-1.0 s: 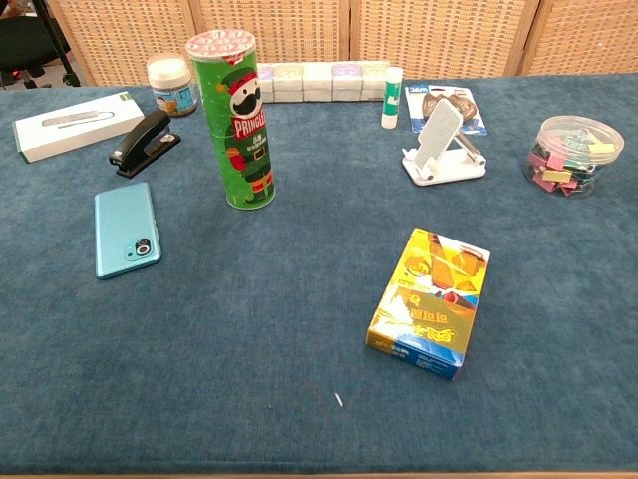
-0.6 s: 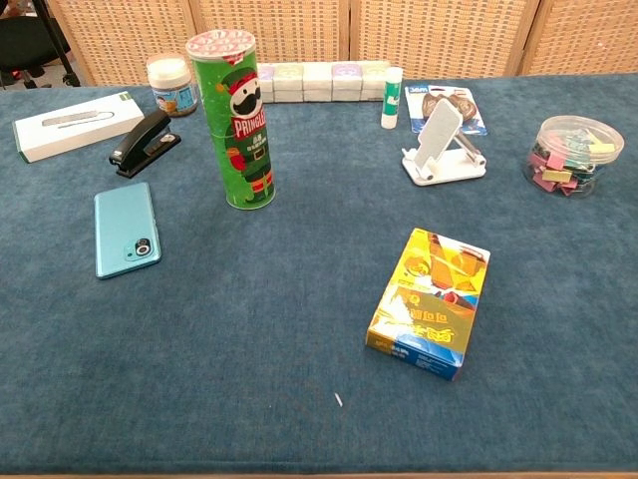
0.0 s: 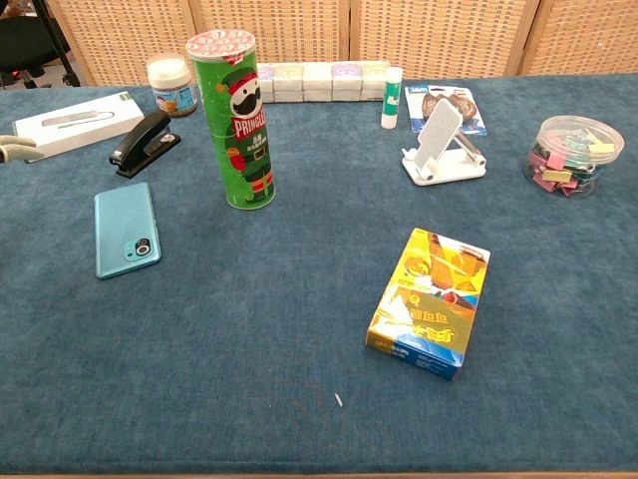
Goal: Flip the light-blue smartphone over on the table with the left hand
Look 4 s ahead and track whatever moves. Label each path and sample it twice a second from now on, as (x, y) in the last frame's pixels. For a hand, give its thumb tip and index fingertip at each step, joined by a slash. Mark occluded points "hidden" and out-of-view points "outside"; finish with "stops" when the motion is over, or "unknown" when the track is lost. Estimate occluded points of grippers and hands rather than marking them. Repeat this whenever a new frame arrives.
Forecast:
light-blue smartphone: (126, 229) (126, 229) (126, 229) (126, 229) (128, 228) (127, 224) (131, 209) (152, 203) (176, 211)
left robot hand: (0, 230)/(44, 155) (65, 242)/(114, 174) (89, 249)/(137, 185) (98, 247)/(150, 195) (100, 246)/(155, 204) (99, 234)/(151, 203) (103, 197)/(148, 194) (132, 164)/(174, 154) (122, 132)/(167, 80)

